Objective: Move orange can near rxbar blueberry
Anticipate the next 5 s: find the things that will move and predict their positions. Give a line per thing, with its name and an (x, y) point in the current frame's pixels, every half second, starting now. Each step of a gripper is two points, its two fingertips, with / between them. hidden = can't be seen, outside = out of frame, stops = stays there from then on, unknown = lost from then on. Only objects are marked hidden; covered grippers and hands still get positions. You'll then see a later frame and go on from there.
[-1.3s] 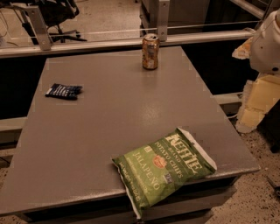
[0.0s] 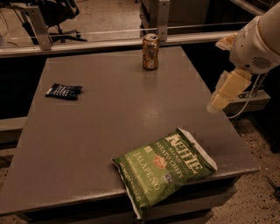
orange can: (150, 52) (150, 52) (150, 52) (150, 52) (150, 52) (150, 52) (149, 52) (143, 47) (126, 53) (112, 60) (98, 68)
robot gripper: (211, 109)/(217, 44) (183, 82)/(199, 29) (162, 63)/(183, 22) (154, 58)/(177, 25) (149, 56)/(169, 31) (146, 54)/(158, 38) (144, 53)/(152, 43) (138, 49)/(147, 38) (122, 56)/(130, 42) (108, 64)/(116, 49) (93, 71)/(101, 57)

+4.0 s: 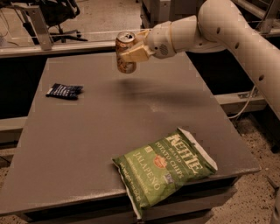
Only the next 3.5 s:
orange can: (126, 53) (112, 60) (98, 68) (87, 76) (84, 82) stops
robot gripper: (122, 56)/(130, 42) (108, 64)/(116, 49) (93, 71)/(101, 57) (82, 80)/(89, 64) (79, 86)/(87, 68) (82, 93)/(90, 59) (101, 88)/(109, 47) (119, 81)/(127, 39)

